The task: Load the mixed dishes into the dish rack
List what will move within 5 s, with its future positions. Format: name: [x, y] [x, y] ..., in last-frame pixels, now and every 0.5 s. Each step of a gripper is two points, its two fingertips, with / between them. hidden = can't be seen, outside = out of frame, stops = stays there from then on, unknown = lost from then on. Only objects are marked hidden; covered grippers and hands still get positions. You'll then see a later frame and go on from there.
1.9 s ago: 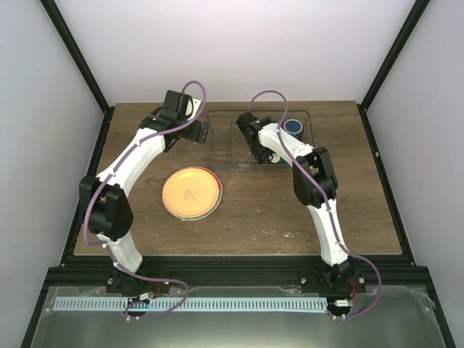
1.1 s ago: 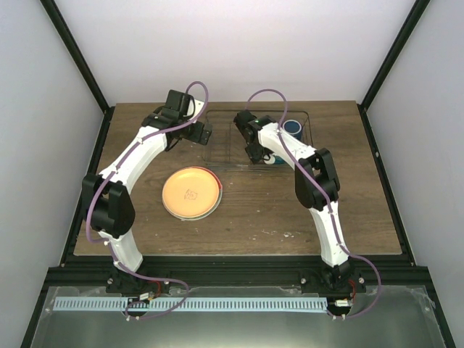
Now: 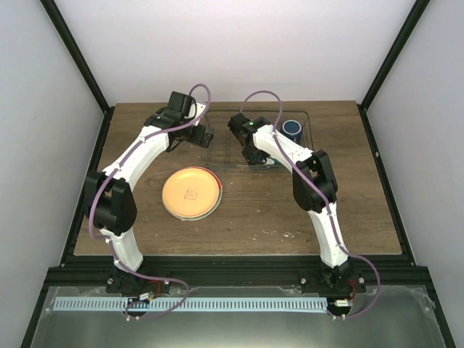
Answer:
orange plate: [191, 193] [191, 193] [191, 193] [191, 193] [191, 193] [192, 193] [194, 193] [196, 193] [200, 196] [210, 188] [216, 153]
robot's left gripper: [189, 128]/[212, 137] [190, 130]/[212, 139] [188, 128]/[211, 137] [160, 154]/[186, 158] [154, 182]/[178, 184] [162, 194]/[178, 194] [165, 193]/[170, 194] [169, 194]/[170, 194] [173, 194]/[174, 194] [185, 191]/[185, 191] [189, 143]/[189, 143]
robot's right gripper: [259, 159]/[280, 146] [256, 160]/[277, 148] [252, 153]/[275, 142] [264, 123]/[291, 119] [267, 118]/[294, 115] [269, 121]/[295, 118] [272, 122]/[299, 119] [272, 123]/[299, 119] [271, 123]/[298, 119] [259, 128]/[285, 124] [240, 129]/[258, 125]

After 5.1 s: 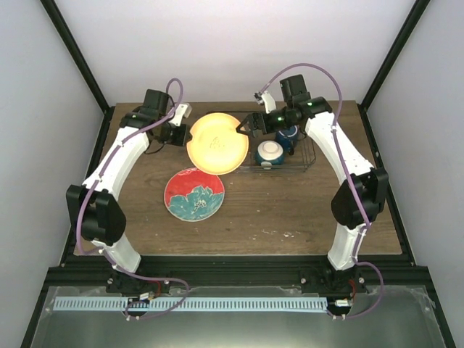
orange plate: [218, 144] [221, 138] [227, 132] [234, 120] [238, 108] [240, 107] [240, 113] [240, 119] [241, 125] stops
robot's left gripper: [190, 138]/[191, 138] [194, 131]/[194, 131] [193, 129]/[199, 130] [166, 117]/[191, 118] [161, 115]/[186, 114] [162, 116]/[186, 114] [162, 116]/[186, 115] [161, 117]/[185, 115] [162, 118]/[186, 116] [162, 121]/[186, 118] [155, 151]/[180, 147]
robot's right gripper: [238, 130]/[254, 126] [237, 137]/[244, 134] [239, 129]/[240, 129] [247, 110]/[249, 108] [253, 94]/[254, 91] [256, 100]/[257, 97] [255, 108]/[256, 105] [255, 111]/[256, 108] [254, 119]/[255, 115] [250, 122]/[255, 111] [259, 101]/[273, 89]

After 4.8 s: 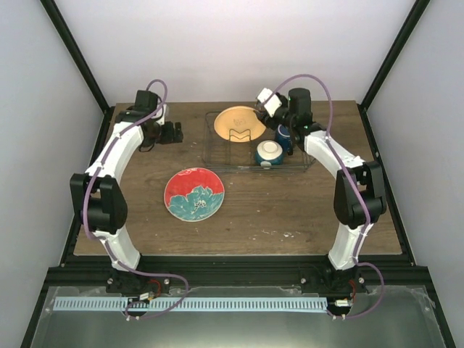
red and teal floral plate: [194, 194] [194, 194] [194, 194] [194, 194] [194, 194] [198, 194] [203, 194] [207, 186] [209, 175] [212, 165] [217, 163]
robot's left gripper: [157, 140]/[182, 137] [156, 173]/[181, 169] [162, 194]/[181, 186] [164, 196]/[176, 187] [168, 199]/[178, 192] [177, 201]/[182, 196] [181, 199]/[182, 198] [181, 198]/[182, 198] [186, 203]/[186, 203] [186, 168]/[187, 168] [191, 164]/[192, 164]
robot's right gripper: [254, 112]/[264, 98] [263, 105]/[279, 98] [261, 118]/[278, 112] [260, 121]/[278, 115] [259, 123]/[277, 116] [255, 130]/[272, 122] [252, 135]/[270, 127] [247, 139]/[266, 130] [237, 137]/[255, 133] [238, 159]/[251, 157] [234, 156]/[242, 154]

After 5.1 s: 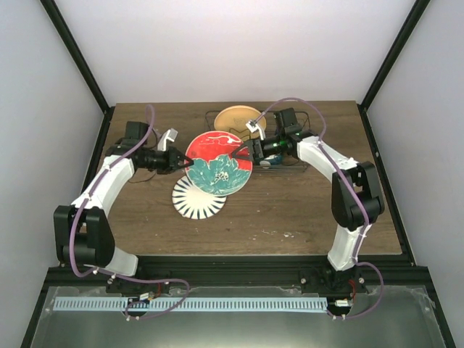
red and teal floral plate: [218, 163] [220, 154] [221, 151] [219, 145] [232, 141] [237, 135] [240, 134] [238, 135] [236, 136] [236, 139] [238, 139]
robot's left gripper: [192, 163]/[193, 163] [195, 156]/[196, 155] [197, 154]/[197, 154] [191, 154]/[200, 150] [164, 140]/[181, 134] [162, 132]/[179, 125] [161, 134]/[179, 127] [160, 134]/[177, 127] [159, 135]/[177, 128] [156, 144]/[175, 135] [157, 159]/[177, 150]
robot's right gripper: [232, 156]/[238, 155] [230, 155]/[232, 156] [233, 154]/[234, 154] [229, 143]/[230, 143] [244, 137]/[246, 135] [254, 130]/[256, 127] [256, 134]/[257, 131] [252, 133]/[253, 129] [249, 131]/[249, 128] [248, 134]/[248, 131] [244, 130]/[248, 114]

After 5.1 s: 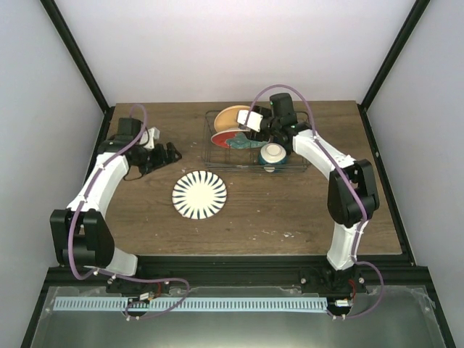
white plate with blue stripes: [199, 195] [199, 195] [199, 195] [199, 195] [200, 196] [200, 195] [201, 193] [206, 197] [213, 203] [218, 198] [224, 190]
robot's left gripper: [160, 166]/[181, 157] [161, 182]/[182, 172] [157, 196]/[180, 186] [158, 201]/[180, 192] [163, 199]/[176, 194] [167, 195]/[177, 193] [176, 195]/[176, 195] [180, 201]/[180, 201] [186, 198]/[186, 198] [191, 194]/[191, 194] [197, 185]/[197, 185]
robot's right gripper: [244, 131]/[248, 113] [239, 136]/[243, 117] [238, 143]/[242, 123] [235, 130]/[245, 111] [239, 132]/[251, 115] [241, 133]/[253, 115] [242, 138]/[253, 121] [239, 148]/[252, 135] [235, 161]/[247, 152] [239, 188]/[250, 183] [238, 189]/[246, 185]

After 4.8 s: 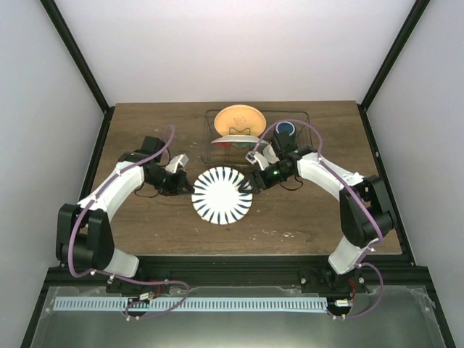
white plate with blue stripes: [222, 195] [226, 184] [228, 179] [244, 158] [245, 150] [241, 152] [240, 158] stops
robot's left gripper: [194, 192]/[194, 192] [197, 181]/[197, 181] [195, 180]/[206, 177] [173, 148]/[192, 143] [146, 128]/[171, 121] [143, 130]/[169, 123] [143, 133]/[169, 127] [144, 133]/[169, 127] [145, 134]/[170, 128] [146, 135]/[171, 129] [149, 130]/[173, 123]
robot's right gripper: [240, 190]/[249, 186] [237, 185]/[238, 185] [240, 182]/[241, 181] [256, 159]/[258, 157] [262, 146]/[264, 143] [252, 152]/[253, 149] [251, 155]/[252, 152] [247, 159]/[248, 156] [245, 159]/[246, 153] [243, 165]/[247, 146] [233, 141]/[248, 113]

